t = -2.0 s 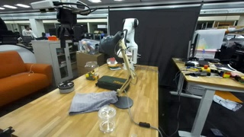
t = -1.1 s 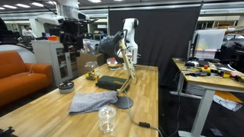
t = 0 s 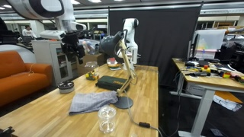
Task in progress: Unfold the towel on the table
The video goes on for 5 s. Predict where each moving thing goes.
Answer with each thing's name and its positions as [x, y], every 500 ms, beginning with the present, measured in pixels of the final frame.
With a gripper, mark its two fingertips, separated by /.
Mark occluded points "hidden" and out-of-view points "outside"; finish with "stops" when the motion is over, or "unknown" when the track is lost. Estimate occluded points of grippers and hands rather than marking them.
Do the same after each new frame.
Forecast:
black robot gripper: [70, 61]/[81, 63] [77, 75]/[87, 77] [77, 74]/[87, 76] [73, 85]/[83, 88] [82, 88]/[91, 91] [87, 89]/[97, 91] [90, 90]/[100, 91] [98, 92]/[107, 93] [103, 96]/[112, 96] [107, 97]/[114, 98] [108, 98]/[113, 99]

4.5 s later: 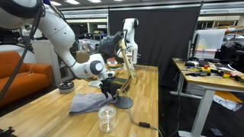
grey striped towel: [91, 102] [91, 102] [91, 102] [91, 102] [90, 102] [88, 103] [87, 102] [85, 101] [82, 102] [78, 102] [74, 103]
black robot gripper: [107, 97]/[114, 99] [108, 98]/[113, 99] [109, 98]/[111, 99] [106, 94]/[108, 94] [94, 94]/[96, 95] [80, 96]/[81, 97] [75, 90]/[77, 90] [70, 87]/[72, 87] [61, 89]/[63, 88] [53, 90]/[55, 89] [45, 90]/[47, 90]

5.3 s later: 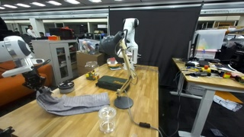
grey striped towel: [72, 104] [69, 104] [68, 103] [68, 104] [69, 105] [68, 106] [66, 106] [65, 106] [63, 107] stops
black robot gripper: [39, 91]/[41, 91] [32, 95]/[34, 94] [27, 95]/[29, 94] [31, 97]/[33, 96] [35, 99]/[37, 98] [36, 100]/[39, 99] [24, 100]/[30, 97] [17, 100]/[31, 95] [14, 101]/[31, 96] [12, 102]/[33, 95] [10, 101]/[35, 92]

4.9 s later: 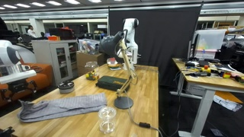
black robot gripper: [10, 101]/[35, 92] [10, 101]/[35, 92] [10, 101]/[35, 92] [15, 98]/[39, 90] [23, 97]/[44, 91] [28, 98]/[45, 95] [29, 99]/[43, 98] [31, 98]/[44, 99] [32, 99]/[44, 100] [34, 98]/[45, 100] [37, 98]/[45, 100]

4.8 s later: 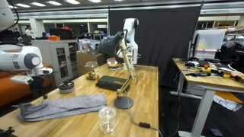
black robot gripper: [37, 97]/[45, 99] [38, 99]/[44, 102] [40, 100]/[43, 105] [42, 100]/[44, 105] [44, 100]/[46, 105] [45, 100]/[47, 104] [45, 100]/[47, 104] [44, 100]/[46, 104] [45, 101]/[46, 104] [46, 102]/[47, 103] [45, 100]/[46, 101]

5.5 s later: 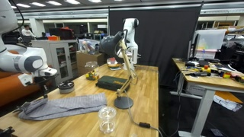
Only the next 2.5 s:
grey striped towel: [61, 107] [56, 107] [51, 109] stops
black robot gripper: [45, 97]/[46, 98] [32, 96]/[33, 97] [15, 103]/[17, 104] [6, 109]/[16, 108] [3, 103]/[21, 104] [2, 100]/[21, 101]

